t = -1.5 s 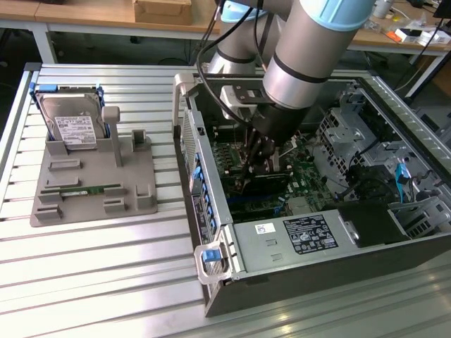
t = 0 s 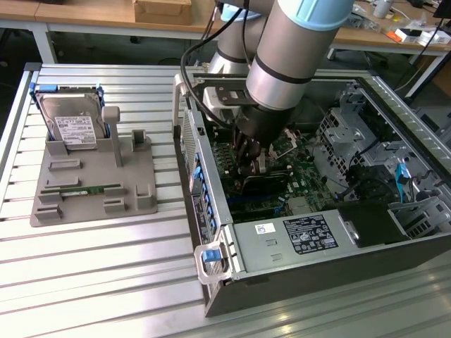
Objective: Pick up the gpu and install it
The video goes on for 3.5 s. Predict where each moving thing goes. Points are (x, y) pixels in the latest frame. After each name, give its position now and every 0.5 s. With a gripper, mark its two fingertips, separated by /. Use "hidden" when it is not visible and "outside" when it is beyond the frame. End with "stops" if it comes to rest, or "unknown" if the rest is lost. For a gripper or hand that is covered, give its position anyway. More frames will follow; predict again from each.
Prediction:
gripper: (235, 179)/(235, 179) (233, 180)/(233, 180) (235, 175)/(235, 175) (232, 175)/(232, 175) (231, 178)/(231, 178) (230, 180)/(230, 180) (231, 177)/(231, 178) (247, 176)/(247, 176)

